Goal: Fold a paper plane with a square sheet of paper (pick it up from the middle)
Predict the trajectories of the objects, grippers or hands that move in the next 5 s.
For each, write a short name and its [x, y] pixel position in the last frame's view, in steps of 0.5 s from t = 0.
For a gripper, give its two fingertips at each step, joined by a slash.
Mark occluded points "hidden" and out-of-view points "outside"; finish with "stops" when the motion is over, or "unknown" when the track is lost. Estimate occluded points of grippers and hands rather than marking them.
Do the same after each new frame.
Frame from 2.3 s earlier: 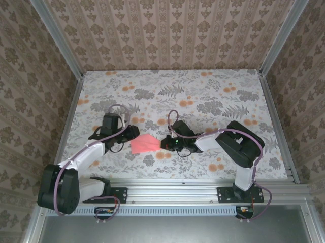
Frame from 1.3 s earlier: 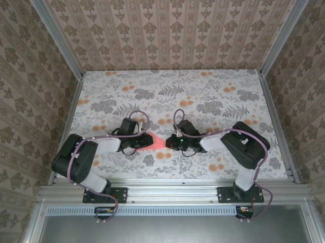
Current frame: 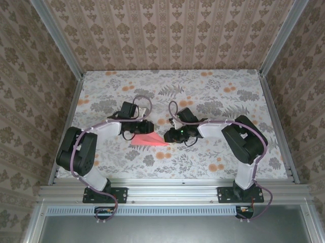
pink folded paper: [149, 139] [148, 139] [147, 139] [147, 138] [149, 136] [151, 132] [153, 128] [155, 125] [155, 124] [155, 122] [156, 114]
robot's left gripper: [150, 130]/[153, 129] [143, 136]/[149, 135] [144, 144]/[150, 141] [145, 143]/[151, 139] [147, 140]/[149, 139] [147, 135]/[147, 135] [152, 127]/[152, 127] [154, 128]/[154, 128] [153, 127]/[154, 126] [142, 129]/[150, 123] [148, 133]/[155, 123]
robot's right gripper: [164, 141]/[167, 141] [159, 145]/[162, 145] [155, 147]/[159, 147] [159, 145]/[162, 146] [161, 143]/[164, 144] [160, 136]/[163, 137] [158, 129]/[162, 132] [157, 128]/[159, 130] [157, 129]/[158, 129] [158, 126]/[158, 126] [158, 118]/[158, 118]

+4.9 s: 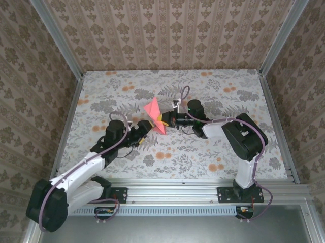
pink folded paper: [155, 114] [156, 112] [158, 111] [158, 111] [156, 111] [154, 111] [151, 112] [172, 130] stops
robot's left gripper: [146, 135]/[152, 126] [156, 127]/[160, 118] [161, 121]/[162, 118] [162, 122]/[163, 121] [162, 122]/[162, 122] [147, 111]/[147, 111] [145, 121]/[145, 121] [164, 135]/[166, 137] [170, 139]/[178, 146] [151, 129]/[161, 130] [149, 129]/[158, 128]
robot's right gripper: [158, 119]/[158, 119] [158, 117]/[158, 117] [159, 117]/[159, 118] [159, 115]/[159, 115] [159, 116]/[160, 117] [175, 112]/[178, 116] [193, 112]/[198, 116] [204, 110]/[208, 115] [204, 116]/[208, 121] [175, 128]/[178, 129] [169, 134]/[171, 135]

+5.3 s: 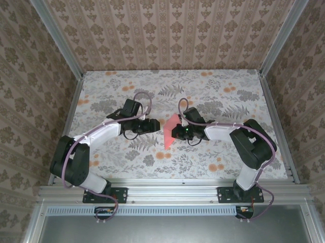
pink folded paper: [172, 130] [174, 130] [175, 130] [175, 130] [176, 130] [176, 130] [175, 131] [176, 132] stops
robot's left gripper: [151, 130]/[159, 128] [155, 130]/[163, 128] [162, 133]/[168, 131] [167, 129]/[169, 128] [168, 129]/[168, 129] [168, 130]/[168, 130] [167, 130]/[167, 130] [169, 129]/[169, 129] [172, 131]/[172, 131] [176, 133]/[176, 133] [176, 135]/[176, 135]
robot's right gripper: [172, 135]/[172, 135] [176, 138]/[176, 138] [176, 138]/[176, 138] [176, 138]/[176, 138] [176, 138]/[176, 138] [177, 138]/[177, 138] stops

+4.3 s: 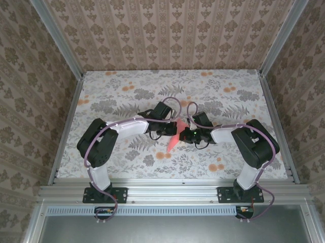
robot's left gripper: [175, 132]/[175, 132] [176, 134]/[176, 134] [176, 137]/[176, 137] [177, 137]/[177, 137] [178, 138]/[178, 138] [178, 139]/[180, 139] [179, 140]/[181, 140] [179, 140]/[182, 141] [176, 138]/[180, 140] [169, 146]/[176, 148] [168, 147]/[173, 150]
robot's right gripper: [179, 139]/[179, 139] [178, 138]/[179, 138] [179, 137]/[179, 137] [180, 133]/[181, 135] [179, 132]/[182, 135] [180, 133]/[182, 135] [180, 133]/[182, 135] [182, 136]/[183, 137] [183, 137]/[183, 137] stops

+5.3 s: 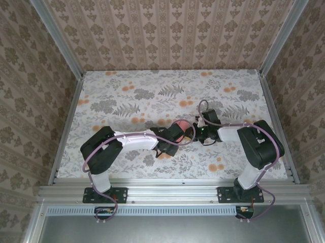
robot's left gripper: [168, 147]/[172, 150] [168, 147]/[171, 149] [168, 147]/[171, 149] [168, 147]/[171, 149] [167, 147]/[171, 151] [169, 146]/[174, 151] [174, 139]/[175, 139] [173, 143]/[174, 143] stops
robot's right gripper: [183, 136]/[183, 136] [181, 133]/[181, 133] [183, 135]/[183, 136] [183, 135]/[183, 135] [183, 135]/[183, 135] [182, 135]/[183, 135] [182, 135]/[183, 135] [182, 135]/[183, 135] [182, 134]/[182, 135] [181, 134]/[183, 135] [189, 133]/[192, 134]

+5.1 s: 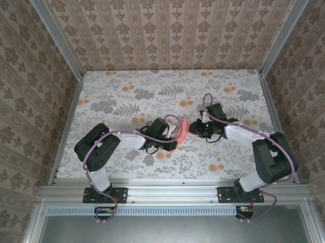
robot's left gripper: [175, 145]/[175, 145] [175, 145]/[175, 146] [174, 145]/[174, 145] [174, 145]/[174, 145] [172, 145]/[173, 146] [169, 148]/[169, 149] [166, 154]/[166, 154] [168, 147]/[168, 147] [172, 144]/[172, 144] stops
robot's right gripper: [188, 131]/[191, 132] [178, 131]/[179, 132] [177, 130]/[177, 131] [174, 130]/[175, 131] [175, 130]/[176, 130] [176, 130]/[176, 130] [176, 129]/[176, 130] [176, 128]/[177, 129] [176, 128]/[176, 129] [176, 128]/[177, 128] [179, 126]/[179, 126]

